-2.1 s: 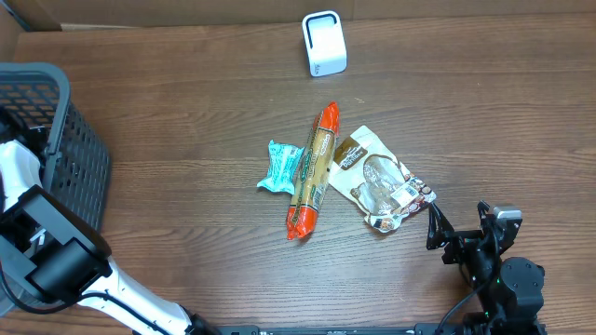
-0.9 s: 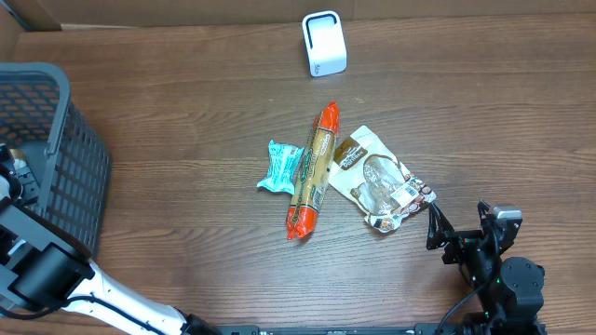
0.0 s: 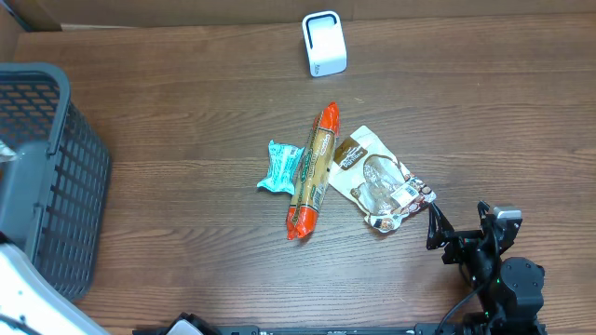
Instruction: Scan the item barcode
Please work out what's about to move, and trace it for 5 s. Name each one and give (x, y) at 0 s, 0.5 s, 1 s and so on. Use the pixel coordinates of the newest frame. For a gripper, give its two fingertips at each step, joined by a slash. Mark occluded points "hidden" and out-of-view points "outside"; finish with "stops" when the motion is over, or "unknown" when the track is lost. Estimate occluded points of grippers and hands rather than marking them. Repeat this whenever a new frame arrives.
white tube with gold cap: (2, 149) (154, 112) (221, 150) (237, 165) (244, 170) stops
left gripper: outside (163, 108)/(163, 143) (232, 131)/(233, 153) (232, 132)/(232, 157) (212, 122)/(212, 154) (169, 131)/(169, 161) (180, 147)/(169, 168) stops
right gripper: (432, 204)/(481, 202) (432, 204)/(481, 202) (432, 204)/(481, 202) (432, 204)/(481, 202) (432, 204)/(481, 202) (432, 204)/(482, 202) (430, 205)/(479, 202) (421, 202)/(468, 196) (413, 175)/(455, 173) (400, 151)/(422, 165) (389, 164)/(408, 169)

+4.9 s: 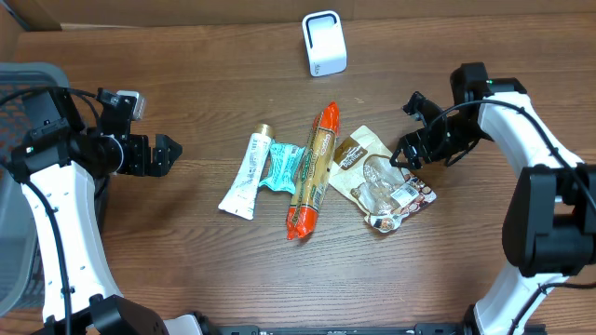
cream and brown snack pouch: (380, 180) (380, 180) (376, 186) (371, 193) (368, 139) (342, 89) (304, 57) (305, 37) (314, 20) (319, 9) (313, 7)
right gripper: (391, 162)/(410, 167) (383, 169)/(404, 172) (367, 180)/(390, 180) (358, 185)/(373, 185) (356, 131)/(366, 132) (332, 79)/(337, 82) (299, 47)/(303, 51) (300, 31)/(305, 35) (300, 13)/(307, 14) (294, 2)/(302, 2) (292, 1)/(300, 1)

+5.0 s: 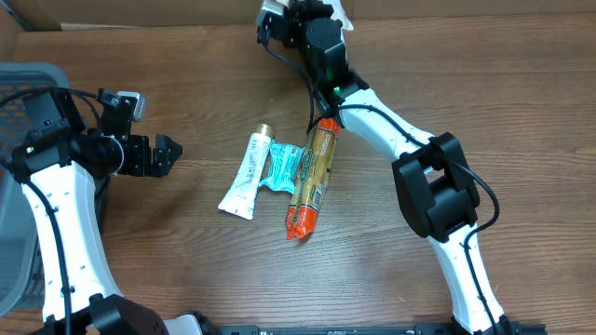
cream and brown snack pouch: (313, 7) (300, 13) (300, 12) hidden hidden (482, 140) (481, 142) (478, 145) (475, 148) stops
right gripper: (292, 1)/(300, 1) (287, 8)/(292, 10) (287, 6)/(292, 8) (296, 11)/(304, 11) (377, 58)/(384, 60) (458, 104)/(464, 109) (470, 116)/(478, 126) (436, 104)/(448, 121) (402, 92)/(418, 116) (328, 131)/(342, 146) (315, 152)/(327, 162)

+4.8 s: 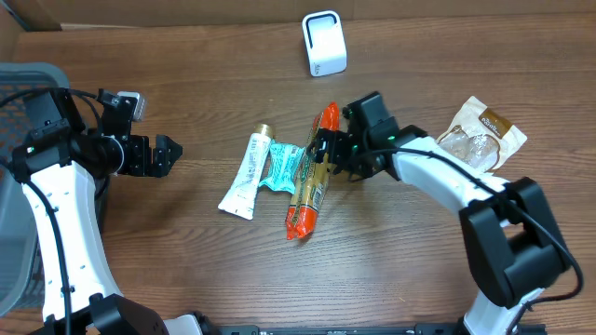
orange-ended spaghetti pack: (314, 170) (331, 173) (343, 173) (335, 174) (323, 181) (323, 181) (323, 181) (309, 184) (347, 181) (353, 179) (352, 179)
right gripper: (309, 151)/(320, 160) (323, 154)/(338, 165) (332, 161)/(349, 169) (323, 178)/(342, 177) (314, 169)/(330, 173) (328, 130)/(333, 147) (319, 163)/(333, 151) (308, 171)/(322, 158) (336, 149)/(350, 160) (332, 179)/(352, 174) (330, 171)/(356, 163)

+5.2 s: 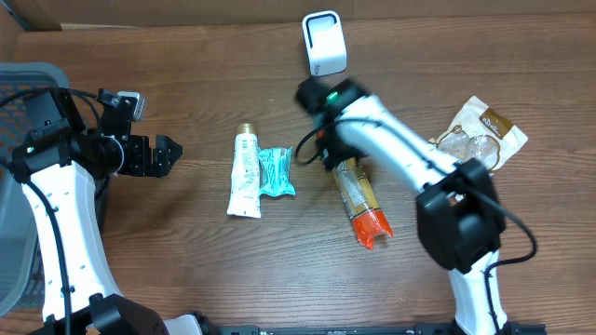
orange-ended spaghetti pack: (352, 179) (352, 179) (352, 178) (342, 172) (361, 118) (379, 76) (365, 58) (341, 36) (317, 15) (305, 21) (301, 25)
right gripper: (330, 167)/(358, 158) (334, 178)/(358, 167) (342, 183)/(359, 173) (336, 175)/(347, 169) (355, 122)/(362, 122) (374, 80)/(378, 85) (360, 60)/(364, 65) (337, 35)/(341, 41) (313, 11)/(319, 17) (308, 18)/(313, 23) (305, 22)/(311, 28)

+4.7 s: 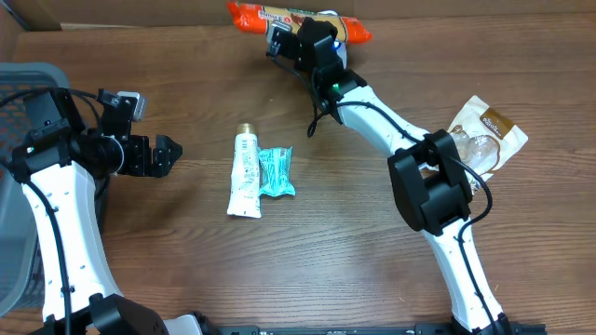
orange-ended spaghetti pack: (300, 23) (302, 26) (304, 28) (387, 29) (510, 61) (522, 125) (511, 158) (514, 165) stops
right gripper: (305, 20)/(311, 26) (305, 23)/(311, 29) (305, 26)/(311, 32) (383, 22)/(390, 31) (504, 56)/(514, 69) (518, 111)/(529, 133) (502, 104)/(520, 137) (397, 101)/(418, 124) (299, 141)/(316, 141) (276, 181)/(286, 163) (289, 191)/(292, 168)

